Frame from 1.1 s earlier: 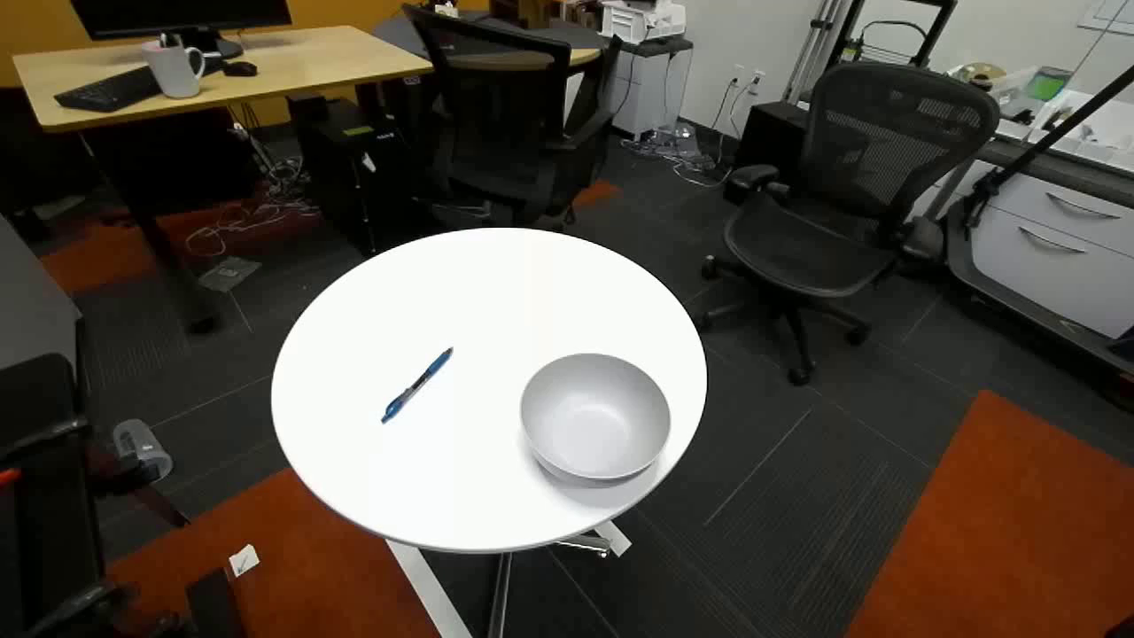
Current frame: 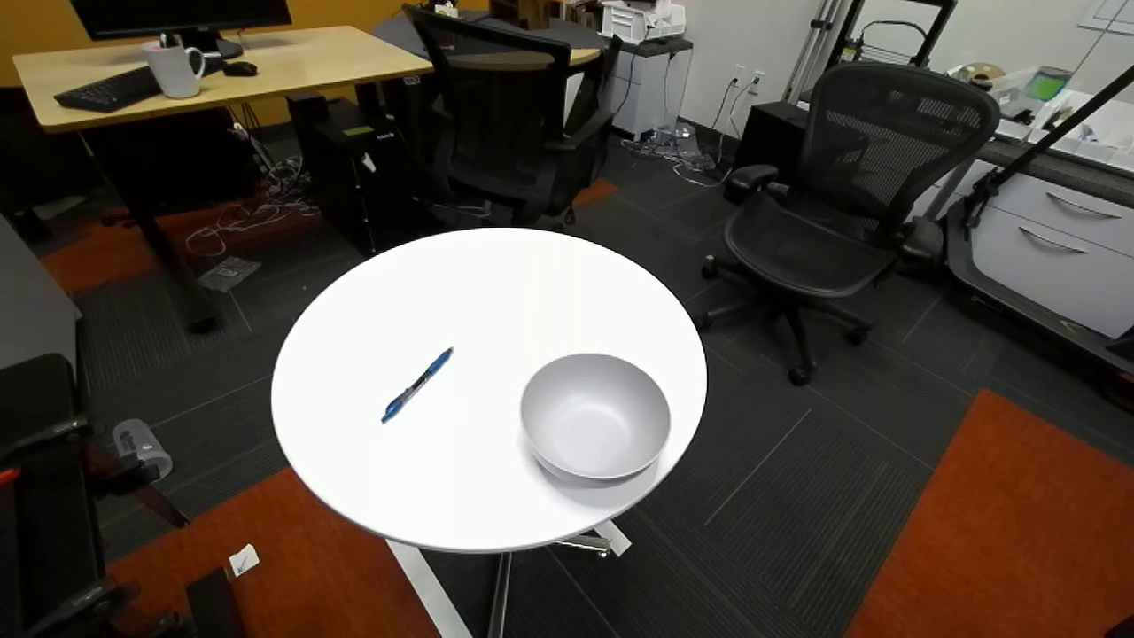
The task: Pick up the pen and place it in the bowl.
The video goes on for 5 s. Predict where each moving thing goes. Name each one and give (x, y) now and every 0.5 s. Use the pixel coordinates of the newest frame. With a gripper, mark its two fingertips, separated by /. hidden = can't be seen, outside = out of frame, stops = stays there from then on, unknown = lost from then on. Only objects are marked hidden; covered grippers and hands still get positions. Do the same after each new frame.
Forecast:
gripper: outside (5, 30)/outside (161, 142)/(105, 129) (171, 197)/(115, 175) (178, 199)/(123, 177) (269, 239)/(215, 216) (322, 303)/(262, 280) (370, 350)/(312, 324) (417, 368)/(359, 342) (441, 369)/(385, 345) (459, 377)/(404, 353)

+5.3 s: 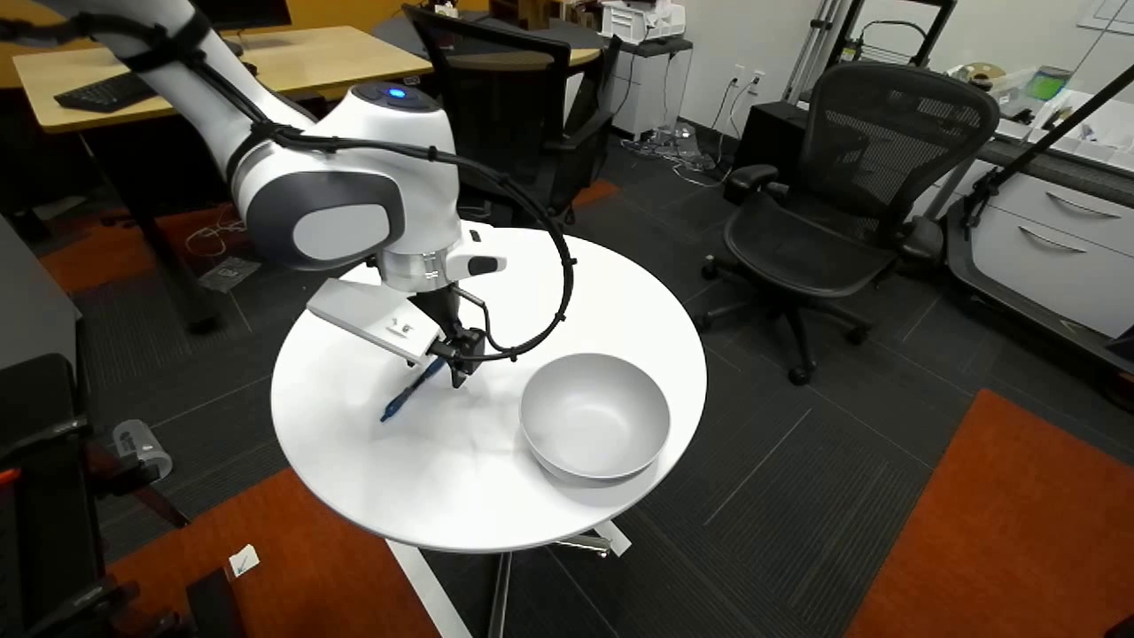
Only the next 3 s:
blue pen: (416, 385) (424, 387) (434, 370) (459, 305) (509, 311) (549, 317) (579, 362)
gripper: (460, 381)/(417, 362) (447, 378)/(436, 373) (451, 363)/(444, 360) (482, 290)/(474, 286) (539, 299)/(532, 292) (578, 310)/(572, 303) (608, 331)/(597, 318)

